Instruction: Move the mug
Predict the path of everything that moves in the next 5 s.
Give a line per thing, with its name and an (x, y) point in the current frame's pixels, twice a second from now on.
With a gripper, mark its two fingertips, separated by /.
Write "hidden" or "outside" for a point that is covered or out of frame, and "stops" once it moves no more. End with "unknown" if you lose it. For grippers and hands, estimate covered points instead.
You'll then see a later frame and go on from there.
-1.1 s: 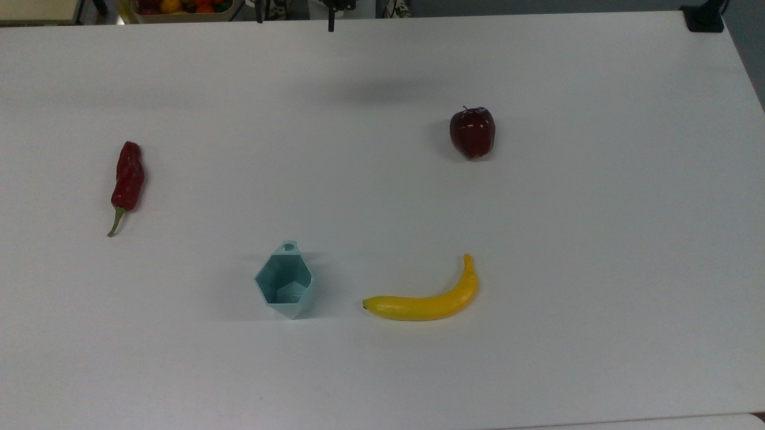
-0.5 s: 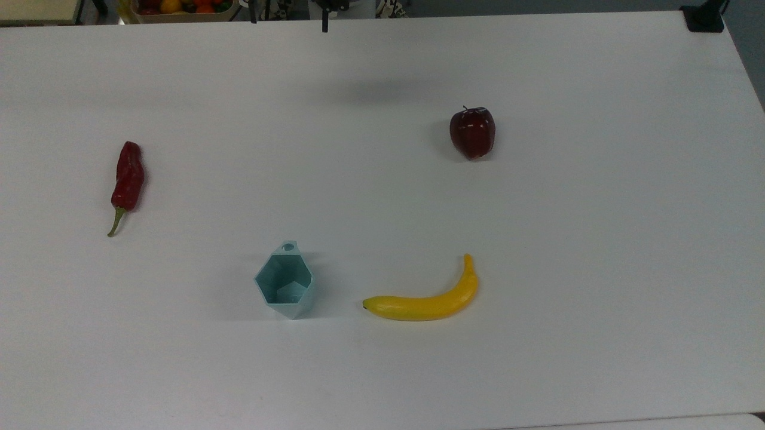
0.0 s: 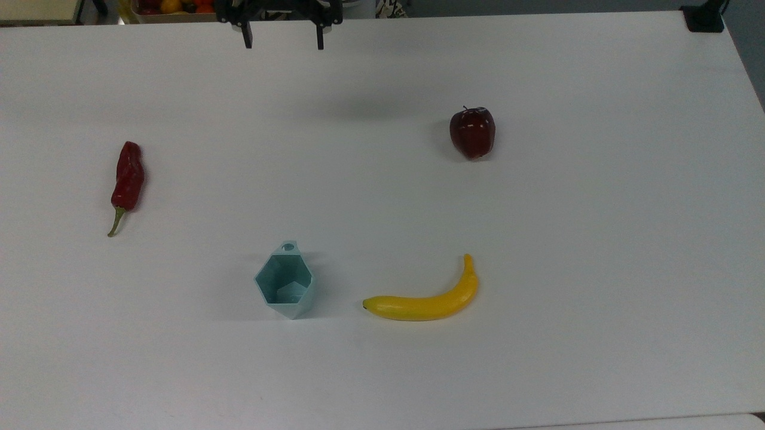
teal hexagonal mug: (286, 282) (286, 282) (286, 282) (286, 282) (286, 282) (286, 262) (280, 194) (291, 150) (294, 145) stops
gripper: (251, 46)/(316, 46) (245, 138)/(308, 137) (253, 222)/(311, 225) (263, 249)/(314, 254) (282, 257)/(298, 258) (280, 248)/(296, 250) (276, 170)/(291, 172) (289, 122)/(303, 124) (292, 122)/(306, 125) (294, 124)/(309, 127) (278, 105)/(324, 113)

